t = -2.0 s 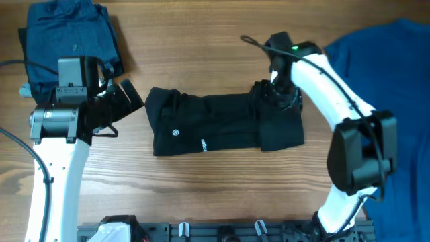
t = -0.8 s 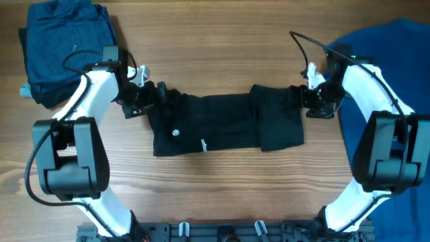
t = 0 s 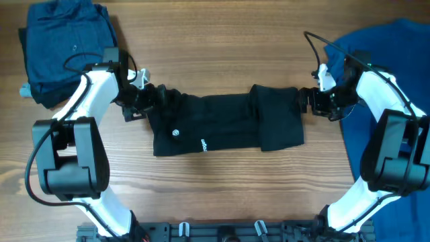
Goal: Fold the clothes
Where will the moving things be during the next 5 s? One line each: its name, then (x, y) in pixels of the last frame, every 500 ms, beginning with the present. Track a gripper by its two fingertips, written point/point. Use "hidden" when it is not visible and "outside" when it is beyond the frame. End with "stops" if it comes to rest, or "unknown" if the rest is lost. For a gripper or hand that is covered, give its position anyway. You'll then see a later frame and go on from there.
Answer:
black garment with white logo: (225, 120) (225, 120) (228, 121) (232, 121) (234, 122) (230, 122) stops
robot's right gripper: (290, 109)/(313, 112) (282, 112)/(300, 117) (290, 123)/(291, 123) (317, 113)/(318, 113) (272, 116)/(272, 116) (245, 116)/(259, 117) (264, 84)/(267, 84) (260, 100)/(260, 100) (258, 107)/(258, 107) (252, 137)/(255, 137) (255, 96)/(258, 97)

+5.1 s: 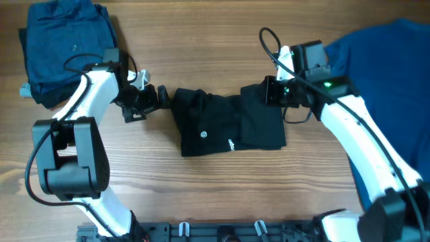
black garment with white logo: (229, 121) (229, 122) (230, 122) (232, 124) (235, 129) (209, 126) (204, 126) (204, 126) (206, 128) (191, 125) (180, 121)
robot's left gripper: (147, 117)/(172, 107) (147, 117)/(172, 107) (160, 114)/(183, 105) (178, 107)/(198, 102) (204, 130)/(205, 130) (146, 121)/(165, 111) (161, 137)/(183, 130) (158, 135)/(178, 126) (165, 143)/(183, 137) (178, 142)/(178, 142) (127, 116)/(127, 116)
robot's right gripper: (255, 93)/(259, 94) (249, 109)/(252, 110) (260, 88)/(291, 93) (261, 93)/(292, 98) (263, 96)/(294, 102) (260, 100)/(290, 107) (259, 100)/(289, 106) (253, 100)/(282, 105) (253, 100)/(282, 105) (253, 100)/(282, 105) (243, 98)/(271, 103)

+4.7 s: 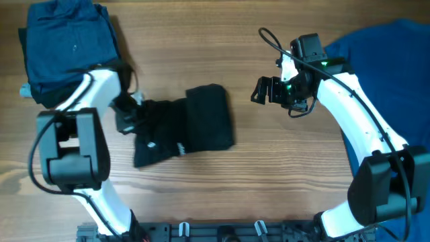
black garment with white logo: (184, 124) (176, 119) (182, 117) (194, 118) (200, 119) (200, 120) (199, 119) (199, 118) (200, 118) (203, 117) (206, 118)
robot's left gripper: (150, 134)/(150, 134) (139, 114)/(140, 114) (174, 109)/(174, 109) (197, 110)/(197, 110) (205, 108)/(205, 108) (211, 113)/(221, 111) (169, 85)/(193, 80) (90, 98)/(119, 75) (93, 102)/(121, 79) stops
robot's right gripper: (253, 99)/(282, 104) (242, 95)/(270, 101) (220, 110)/(248, 115) (223, 110)/(246, 115) (229, 114)/(230, 114) (223, 117)/(223, 117) (246, 92)/(258, 96) (194, 109)/(221, 111) (205, 116)/(218, 116) (232, 108)/(232, 108) (238, 118)/(241, 118)

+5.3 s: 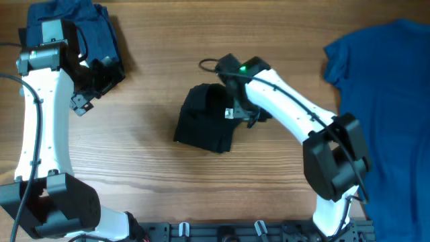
robot's right gripper: (254, 119)/(261, 119) (230, 96)/(242, 96) (223, 93)/(232, 92) (256, 92)/(256, 92) (205, 112)/(236, 113) (211, 124)/(232, 134) (234, 125)/(256, 134) (195, 136)/(205, 127) (206, 120)/(206, 120) (229, 114)/(230, 114) (186, 94)/(186, 94)

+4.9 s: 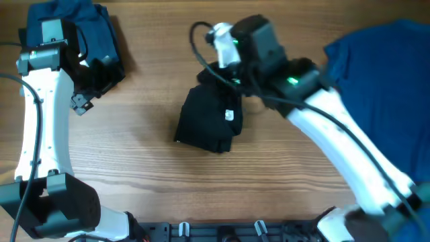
robot's left gripper: (93, 103)/(121, 80) (93, 104)/(121, 81) (93, 104)/(121, 81) (93, 104)/(121, 81) (93, 105)/(121, 82) (93, 104)/(121, 81) (93, 104)/(121, 81) (93, 105)/(121, 82) (105, 99)/(134, 79) (110, 98)/(140, 79) (163, 102)/(184, 91)
robot's right gripper: (197, 79)/(199, 78) (208, 103)/(209, 103) (211, 81)/(212, 82) (210, 128)/(213, 131) (209, 109)/(209, 109) (209, 104)/(209, 104) (205, 80)/(205, 81) (186, 128)/(187, 128) (222, 104)/(225, 106) (210, 115)/(216, 120) (251, 95)/(278, 106)

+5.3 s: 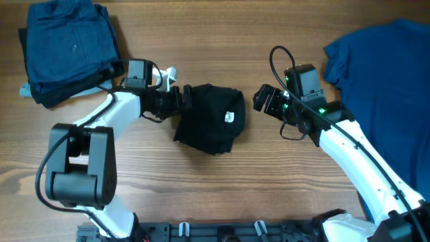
black garment with white logo: (210, 118) (225, 120) (228, 120) (229, 119) (230, 119) (233, 118) (238, 116) (182, 81) (126, 46) (83, 32) (69, 42)
robot's left gripper: (183, 108)/(203, 101) (201, 128)/(219, 120) (205, 131)/(226, 122) (192, 133)/(216, 125) (200, 117)/(223, 113) (214, 120)/(232, 116) (223, 117)/(224, 116) (173, 53)/(175, 52) (123, 13)/(125, 13) (62, 44)/(64, 41) (32, 74)/(52, 50)
robot's right gripper: (256, 98)/(284, 110) (256, 98)/(284, 110) (256, 98)/(284, 109) (256, 97)/(284, 109) (256, 97)/(284, 109) (256, 97)/(284, 109) (254, 104)/(282, 115) (254, 105)/(282, 116) (254, 108)/(282, 119) stops

